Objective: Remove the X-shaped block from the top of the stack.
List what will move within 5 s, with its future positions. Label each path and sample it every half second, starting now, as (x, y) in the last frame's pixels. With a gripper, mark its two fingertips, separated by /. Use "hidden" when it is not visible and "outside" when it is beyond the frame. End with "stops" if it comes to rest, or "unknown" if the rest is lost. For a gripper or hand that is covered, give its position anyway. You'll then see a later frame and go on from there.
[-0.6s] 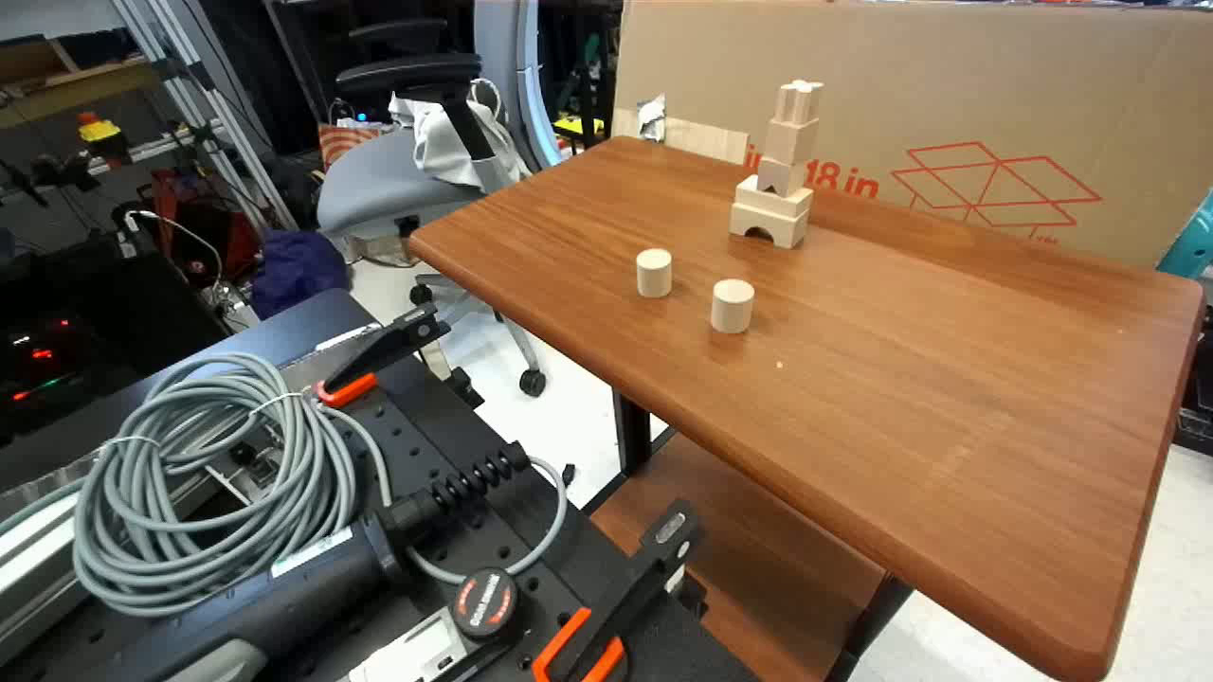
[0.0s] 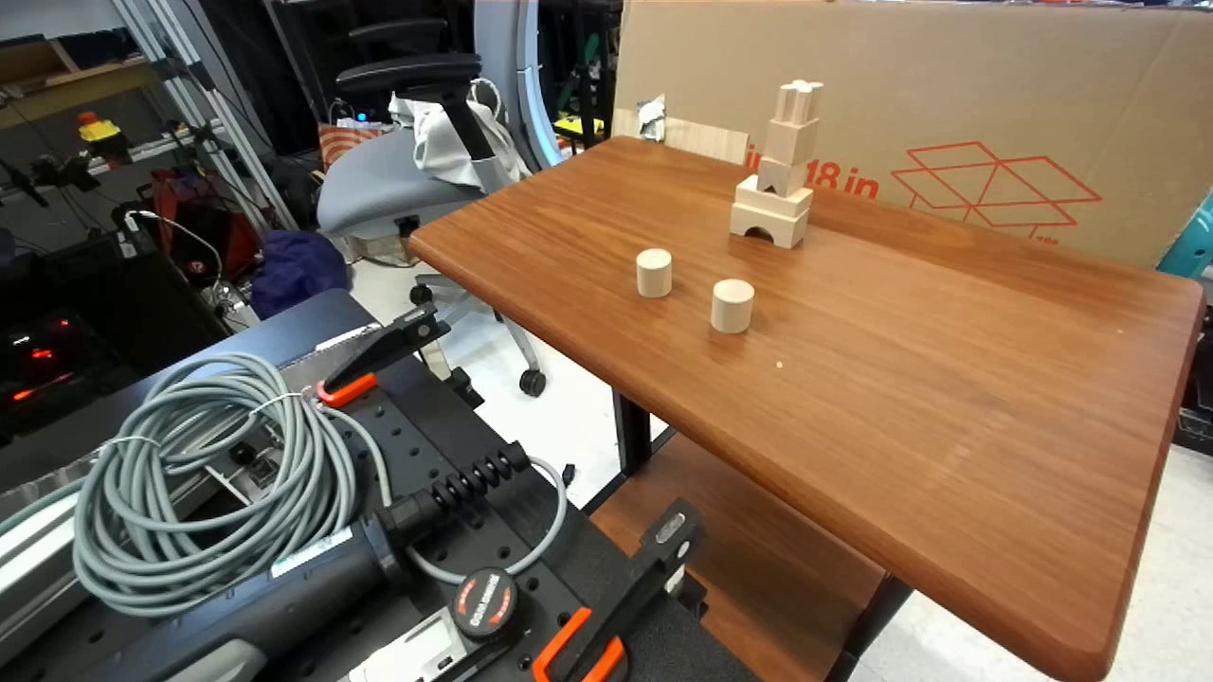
black two-finger gripper: outside outside outside outside outside outside outside (751, 8)/(862, 20) (749, 45)/(852, 69) (764, 76)/(842, 96) (794, 87)/(830, 94)

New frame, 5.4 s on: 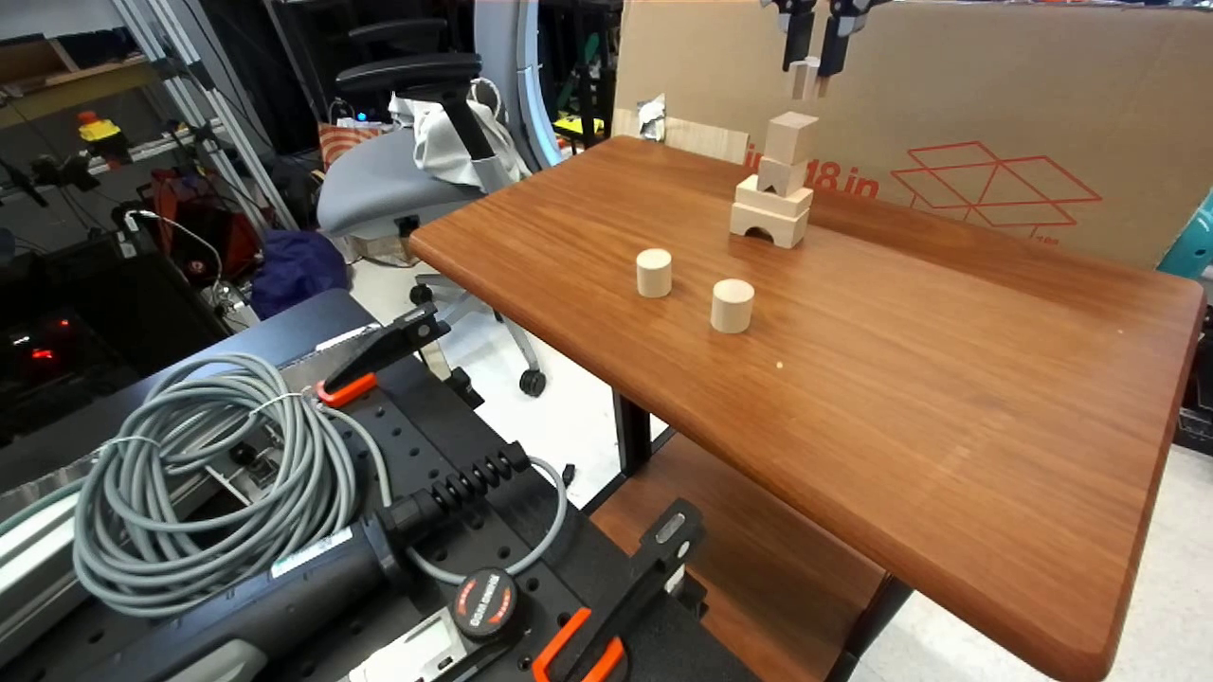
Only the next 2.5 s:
X-shaped wooden block: (807, 78) (910, 79) (949, 189) (943, 249) (938, 273) (938, 273)
black two-finger gripper: (792, 68)/(828, 76) (895, 68)/(938, 76) (934, 176)/(976, 190) (930, 236)/(970, 253) (893, 157)/(970, 179) (861, 55)/(976, 80)

